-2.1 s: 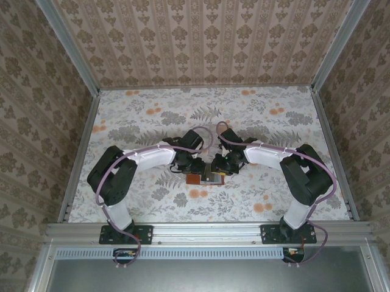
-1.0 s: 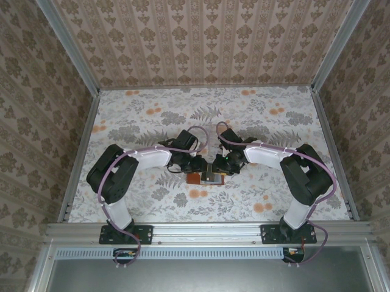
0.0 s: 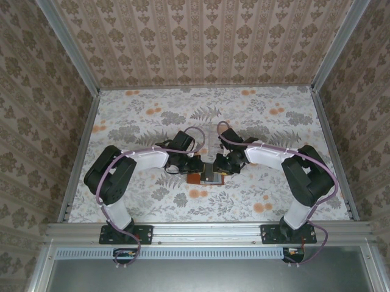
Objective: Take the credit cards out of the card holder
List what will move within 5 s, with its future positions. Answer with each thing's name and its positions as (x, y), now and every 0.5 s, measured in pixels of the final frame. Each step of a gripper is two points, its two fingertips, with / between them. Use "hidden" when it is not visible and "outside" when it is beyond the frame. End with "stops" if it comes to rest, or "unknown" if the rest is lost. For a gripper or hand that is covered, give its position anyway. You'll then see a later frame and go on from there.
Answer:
first black credit card: (207, 172) (207, 172) (202, 170) (201, 170) (201, 170) (200, 167) (200, 152) (204, 137) (219, 136) (218, 140) (219, 145)
robot's left gripper: (202, 171)/(203, 171) (202, 171)/(202, 171) (197, 168)/(197, 168) (194, 168)/(195, 167) (197, 170)/(199, 170) (198, 170)/(198, 170) (197, 158)/(197, 158) (203, 138)/(203, 138) (217, 136)/(217, 136) (217, 139)/(217, 139) (218, 144)/(218, 144)
robot's right gripper: (215, 171)/(220, 172) (212, 171)/(216, 173) (213, 171)/(218, 172) (213, 171)/(218, 172) (214, 171)/(218, 172) (214, 171)/(218, 172) (223, 161)/(227, 162) (240, 154)/(245, 155) (248, 151)/(252, 153) stops

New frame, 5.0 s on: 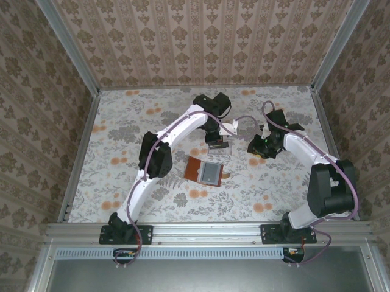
robot's left gripper: (218, 144)/(218, 144) (219, 147)/(219, 147) (217, 145)/(217, 149) (218, 141)/(218, 145) (220, 133)/(220, 138) (219, 137)/(219, 142) (219, 136)/(220, 141) (210, 135)/(213, 137) (199, 150)/(204, 151) (211, 163)/(216, 163) (215, 170)/(219, 170)
robot's right gripper: (250, 152)/(254, 154) (249, 154)/(253, 155) (249, 154)/(253, 156) (249, 154)/(253, 156) (249, 154)/(253, 156) (249, 155)/(253, 157) (247, 155)/(252, 157) (231, 162)/(235, 164) (218, 172)/(223, 173) (224, 175)/(229, 176) (224, 176)/(229, 176)

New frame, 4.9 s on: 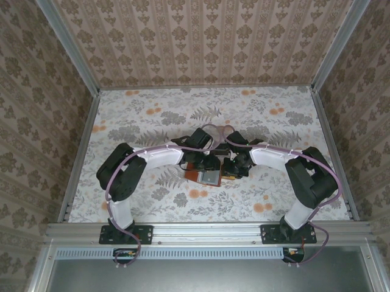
robot's left gripper: (215, 169)/(219, 169) (211, 174)/(216, 173) (204, 172)/(211, 172) (199, 168)/(207, 170) (202, 169)/(203, 170) (199, 171)/(200, 172) (188, 172)/(193, 173) (184, 170)/(189, 172) (198, 164)/(203, 164) (207, 169)/(210, 169) (208, 170)/(212, 170)

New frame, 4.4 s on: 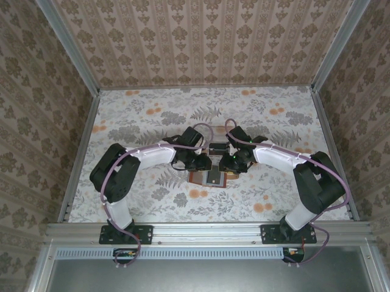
second black credit card: (214, 175) (214, 175) (214, 175) (214, 175) (212, 175) (211, 175) (211, 175) (212, 175) (209, 175) (204, 175) (203, 174)
robot's left gripper: (207, 169)/(210, 169) (208, 170)/(212, 170) (208, 171)/(211, 171) (208, 172)/(211, 171) (206, 173)/(209, 172) (204, 171)/(209, 170) (204, 172)/(208, 171) (206, 172)/(206, 171) (203, 172)/(203, 172) (197, 173)/(197, 173) (197, 172)/(197, 172)

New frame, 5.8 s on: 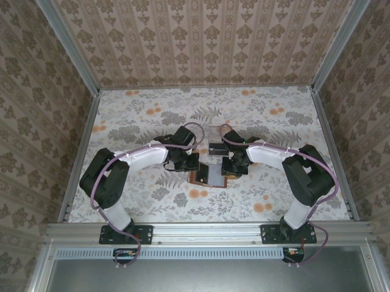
second black credit card: (202, 173) (204, 173) (205, 173) (203, 166) (202, 159) (203, 151) (212, 143) (216, 142) (218, 144) (219, 147) (220, 149)
robot's left gripper: (196, 169)/(197, 169) (199, 169)/(200, 169) (204, 172)/(204, 172) (203, 171)/(203, 171) (199, 167)/(199, 167) (203, 149)/(203, 149) (210, 144)/(210, 144) (218, 137)/(218, 137) (217, 143)/(217, 143) stops
robot's right gripper: (225, 174)/(230, 175) (225, 175)/(230, 175) (225, 175)/(230, 175) (224, 173)/(228, 174) (224, 171)/(228, 171) (233, 163)/(237, 164) (247, 158)/(252, 159) (250, 160)/(255, 161) (251, 162)/(255, 163) stops

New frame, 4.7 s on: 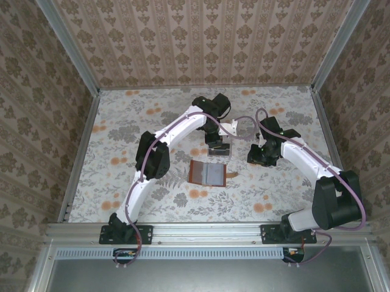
robot's left gripper: (217, 141)/(217, 145) (215, 139)/(216, 142) (208, 139)/(211, 141) (217, 155)/(221, 156) (220, 165)/(225, 166) (220, 172)/(225, 171) (217, 174)/(223, 173) (209, 172)/(217, 172) (202, 171)/(210, 172) (199, 170)/(206, 171) (200, 169)/(202, 169)
robot's right gripper: (250, 162)/(255, 163) (245, 163)/(250, 164) (231, 170)/(236, 171) (229, 172)/(234, 173) (231, 175)/(236, 176) stops

